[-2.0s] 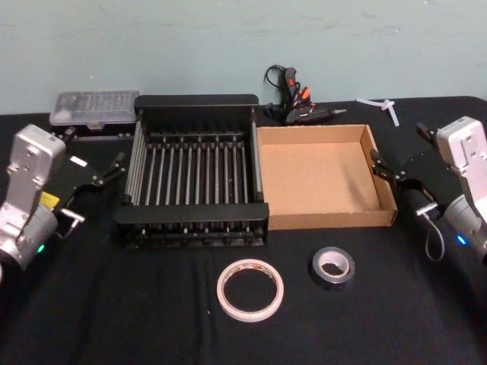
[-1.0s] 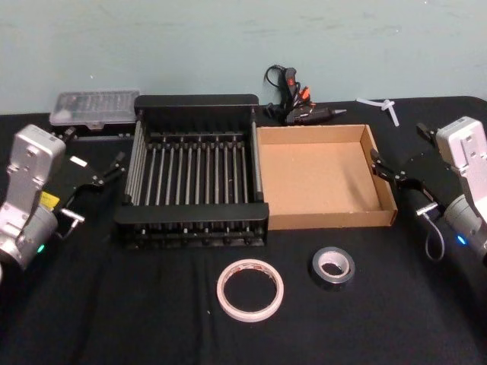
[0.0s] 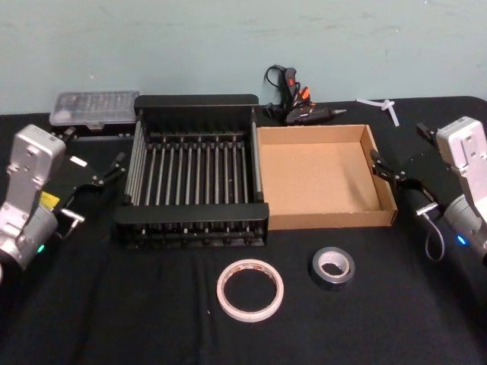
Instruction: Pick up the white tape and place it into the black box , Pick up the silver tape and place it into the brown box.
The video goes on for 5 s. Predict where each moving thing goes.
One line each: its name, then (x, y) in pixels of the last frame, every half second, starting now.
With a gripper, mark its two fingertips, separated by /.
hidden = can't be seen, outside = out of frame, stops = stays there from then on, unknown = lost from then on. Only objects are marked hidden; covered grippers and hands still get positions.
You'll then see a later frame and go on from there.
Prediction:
robot's right gripper: (374, 147)/(418, 124) (374, 147)/(417, 125) (373, 151)/(416, 129) (362, 168)/(405, 145) (351, 214)/(391, 192) (344, 243)/(382, 221) (338, 252)/(375, 229) (334, 257)/(371, 234) (332, 257)/(369, 234) (334, 256)/(368, 235) (341, 251)/(361, 239)

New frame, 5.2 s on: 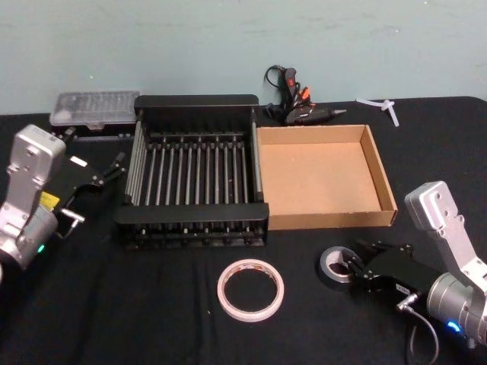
silver tape roll: (339, 268) (342, 266) (342, 254) (339, 222) (334, 184) (324, 163) (314, 155) (310, 161) (309, 160) (310, 162) (311, 164)
robot's right gripper: (345, 249)/(358, 241) (350, 247)/(355, 244) (349, 237)/(355, 234) (351, 198)/(357, 194) (345, 160)/(351, 157) (334, 134)/(340, 131) (322, 134)/(328, 132) (318, 142)/(323, 139) (316, 142)/(323, 139) (307, 145)/(330, 135) (300, 148)/(337, 133)

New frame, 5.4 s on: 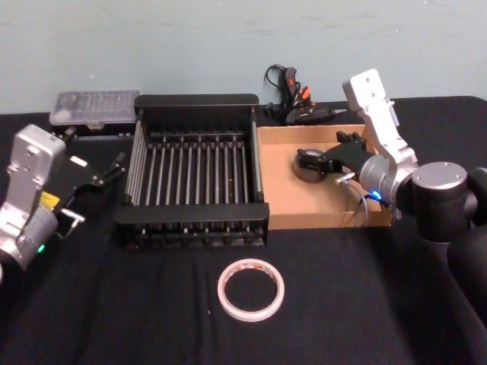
robot's right gripper: (300, 148)/(337, 133) (301, 141)/(338, 125) (304, 155)/(340, 132) (293, 212)/(323, 178) (280, 255)/(308, 218) (266, 268)/(293, 231) (257, 272)/(285, 236) (250, 275)/(277, 239) (245, 281)/(272, 245) stops

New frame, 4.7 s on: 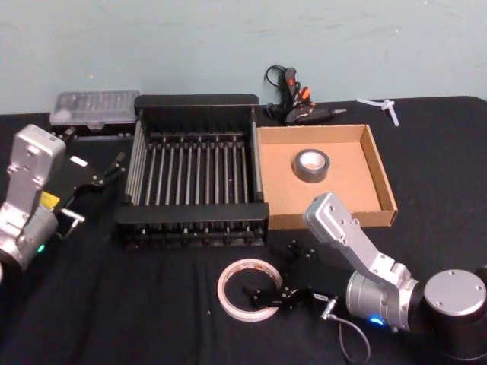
white tape roll: (250, 290) (250, 290) (250, 290) (250, 290) (250, 290) (253, 296) (253, 297) (255, 272) (256, 246) (258, 221) (241, 189)
robot's right gripper: (245, 282)/(273, 247) (245, 282)/(272, 245) (246, 282)/(273, 246) (246, 282)/(273, 247) (252, 274)/(267, 254) (260, 266)/(263, 262) (260, 267)/(264, 263) (263, 256)/(266, 252) (270, 236)/(273, 232) (270, 186)/(274, 182) (258, 152)/(262, 149)

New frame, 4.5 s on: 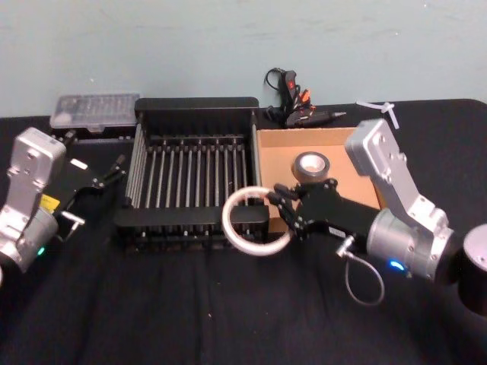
white tape roll: (258, 221) (241, 189) (224, 157) (207, 148) (202, 157) (207, 168) (212, 179) stops
robot's right gripper: (270, 186)/(274, 182) (258, 152)/(262, 149) (240, 130)/(245, 127) (224, 124)/(228, 121) (219, 134)/(223, 132) (217, 135)/(225, 130) (208, 139)/(232, 125) (202, 143)/(239, 122) (205, 133)/(242, 112) (242, 104)/(284, 85) (308, 112)/(351, 97)

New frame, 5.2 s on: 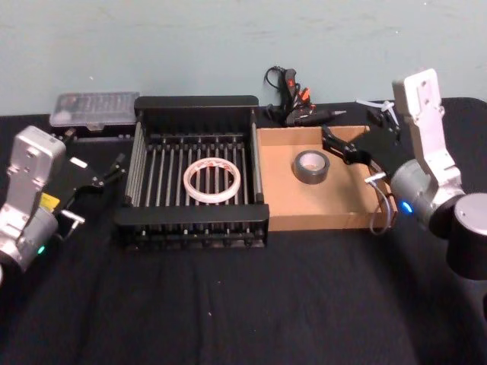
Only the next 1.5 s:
robot's right gripper: (326, 123)/(369, 109) (335, 143)/(377, 129) stops

